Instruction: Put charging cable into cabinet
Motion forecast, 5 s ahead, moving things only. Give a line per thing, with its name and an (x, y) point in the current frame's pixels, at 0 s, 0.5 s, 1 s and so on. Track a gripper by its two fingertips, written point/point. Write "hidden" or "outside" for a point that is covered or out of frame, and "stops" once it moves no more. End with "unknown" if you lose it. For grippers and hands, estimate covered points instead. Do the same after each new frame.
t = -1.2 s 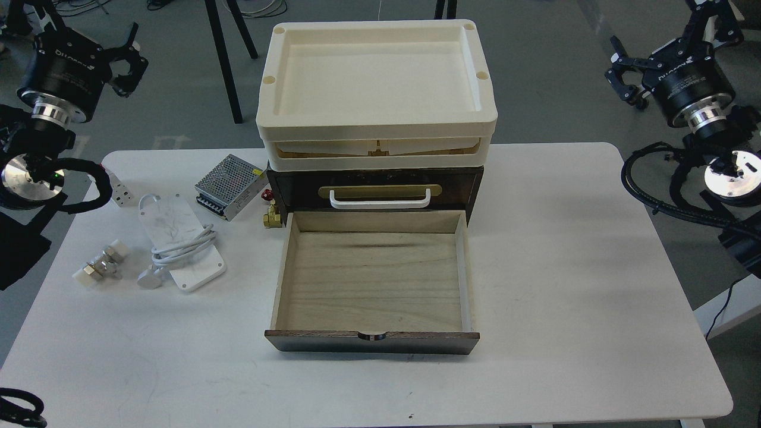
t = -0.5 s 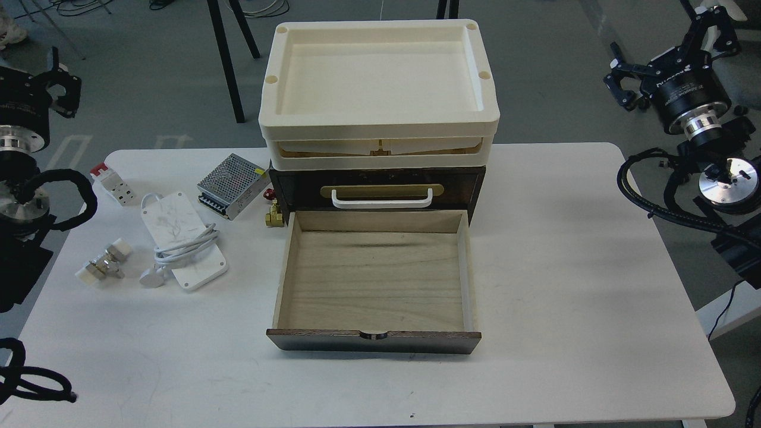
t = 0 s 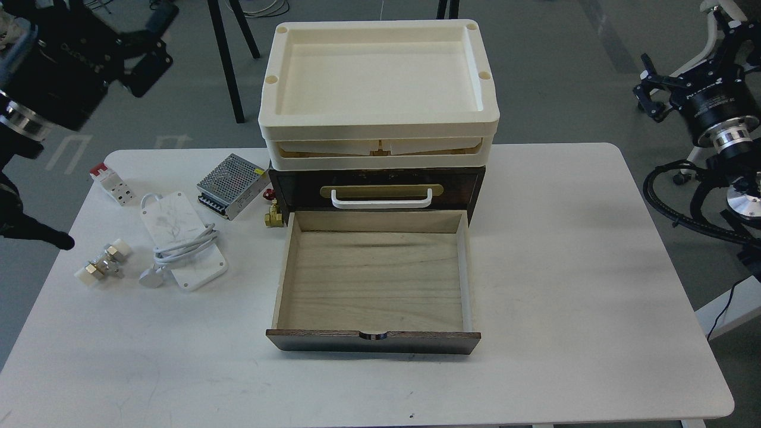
white power strip with coiled cable: (182, 243) (182, 243) (182, 243) (182, 243) (182, 242) (192, 233) (181, 221) (203, 221) (300, 247) (328, 253) (340, 261)
robot's left gripper: outside (207, 240)/(172, 222) (199, 258)/(166, 233) (207, 258)/(180, 238) (191, 246)/(189, 244) (193, 241)/(193, 241) (163, 217)/(163, 217) (171, 208)/(171, 208) (289, 240)/(289, 240) (315, 241)/(315, 241) (317, 248)/(315, 247)
robot's right gripper: (714, 16)/(645, 56) outside/(691, 86) (755, 59)/(684, 94) (760, 66)/(689, 101) (759, 71)/(688, 105) outside/(693, 109) outside/(695, 111) outside/(697, 112) outside/(699, 123) outside/(694, 130) outside/(697, 129)

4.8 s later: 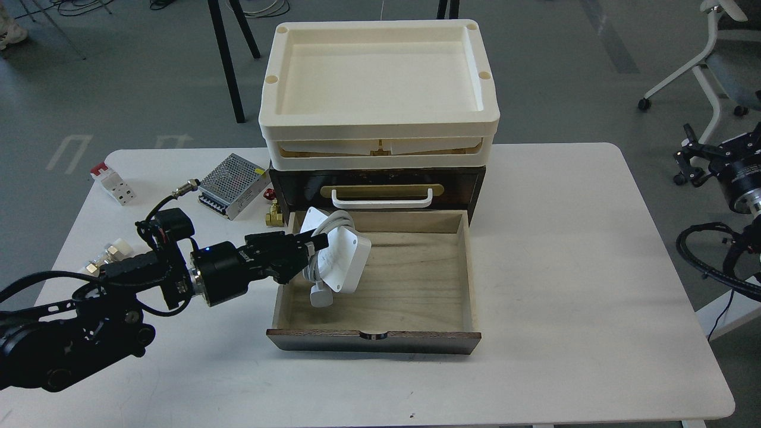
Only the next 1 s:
white power strip with coiled cable: (334, 253) (352, 275) (357, 279)
robot's left gripper: (320, 243)/(320, 243) (322, 266)/(296, 255) (206, 209)/(180, 224)

